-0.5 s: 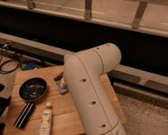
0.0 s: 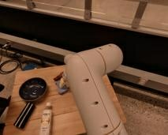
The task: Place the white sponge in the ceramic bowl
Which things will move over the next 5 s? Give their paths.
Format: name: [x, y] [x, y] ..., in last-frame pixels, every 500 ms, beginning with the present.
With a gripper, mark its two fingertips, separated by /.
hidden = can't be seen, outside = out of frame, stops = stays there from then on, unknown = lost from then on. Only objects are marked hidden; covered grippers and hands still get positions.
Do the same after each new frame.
blue-gray sponge: [62, 87] [58, 84] [54, 82] [50, 80] [46, 78] [42, 75] [38, 73] [34, 71] [32, 77] [30, 84] [29, 85]
robot's right gripper: [65, 87]/[66, 87] [64, 77]/[65, 77] [62, 71]/[63, 71] [57, 71]/[58, 71] [51, 70]/[52, 70] [47, 70]/[48, 70] [43, 69]/[44, 69] [38, 71]/[39, 71] [37, 72]/[38, 72] [35, 82]/[36, 82] [30, 84]/[37, 83]

